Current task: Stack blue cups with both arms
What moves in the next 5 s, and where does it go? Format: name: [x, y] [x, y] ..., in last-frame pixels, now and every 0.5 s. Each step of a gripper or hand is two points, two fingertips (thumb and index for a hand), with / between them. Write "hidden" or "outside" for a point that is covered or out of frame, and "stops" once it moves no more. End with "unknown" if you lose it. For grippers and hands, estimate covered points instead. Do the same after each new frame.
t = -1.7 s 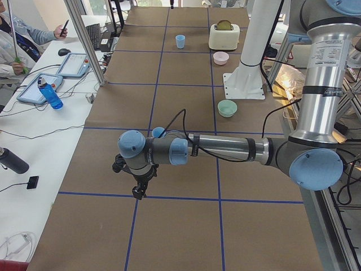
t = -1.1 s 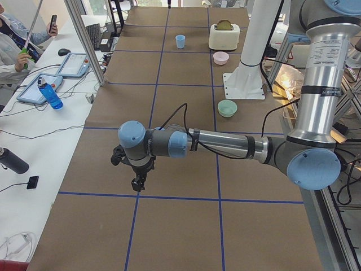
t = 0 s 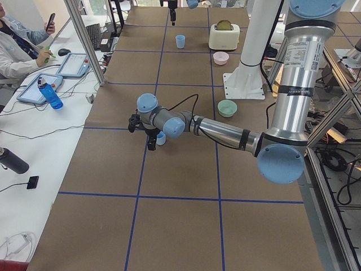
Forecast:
light blue cup: [160, 136] [160, 136] [160, 136] [160, 136] [160, 136] [160, 136] [159, 131] [159, 119] [158, 106] [161, 96] [165, 87]
left gripper: [151, 150]/[153, 148] [153, 147]/[155, 145] [155, 145]/[158, 142] [155, 145]/[159, 140] [155, 145]/[158, 139] [155, 143]/[158, 139] [156, 137]/[158, 134] [155, 124]/[157, 121] [155, 111]/[157, 108] [159, 101]/[160, 98] [164, 91]/[165, 88]
right gripper: [173, 26]/[174, 24] [175, 30]/[176, 28] [178, 34]/[178, 32] [179, 36]/[179, 34] stops
human hand on the right: [49, 23]/[55, 23] [51, 26]/[58, 26] [54, 28]/[62, 28] [54, 28]/[63, 28] [55, 26]/[63, 28] [58, 26]/[66, 29] [61, 25]/[68, 29] [62, 25]/[68, 30] [63, 24]/[69, 30] [63, 25]/[68, 30] [62, 27]/[68, 31]

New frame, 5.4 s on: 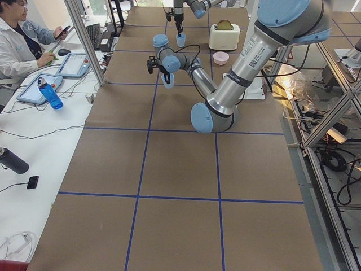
light blue cup: [180, 40] [176, 37] [172, 33] [169, 33] [169, 35] [168, 37] [169, 43] [171, 57] [172, 66] [173, 68] [174, 69]
left gripper: [168, 84]/[168, 81] [170, 83]/[170, 80] [172, 82]/[173, 79] [173, 82]/[173, 79] [170, 83]/[171, 80] [168, 84]/[169, 82] [163, 87]/[165, 85] [155, 95]/[157, 94] [149, 100]/[152, 100] stops
right gripper: [180, 36]/[180, 34] [175, 33]/[175, 31] [171, 29]/[171, 28] [168, 29]/[168, 27] [168, 31]/[168, 29] [167, 33]/[167, 31] [168, 39]/[168, 37] [170, 53]/[170, 51] [172, 62]/[172, 60] stops

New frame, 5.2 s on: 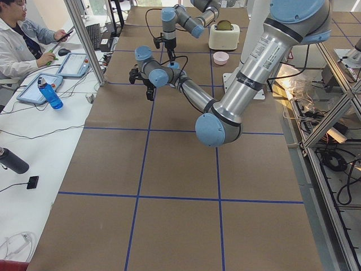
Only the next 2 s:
light blue cup: [174, 70] [174, 73] [174, 76] stops
left gripper: [149, 100]/[152, 100] [140, 105]/[144, 105] [131, 110]/[136, 111] [122, 125]/[128, 127] [113, 153]/[121, 154]
right gripper: [172, 66]/[173, 63] [164, 50]/[165, 48] [156, 35]/[157, 33] [154, 22]/[154, 20] [157, 12]/[159, 11]
human hand on the left: [52, 54]/[56, 57] [47, 50]/[51, 53] [42, 47]/[46, 49] [37, 43]/[41, 47] [32, 40]/[37, 45]
human hand on the right: [63, 30]/[69, 34] [57, 27]/[63, 30] [51, 23]/[57, 25] [49, 24]/[54, 26] [52, 30]/[58, 32]

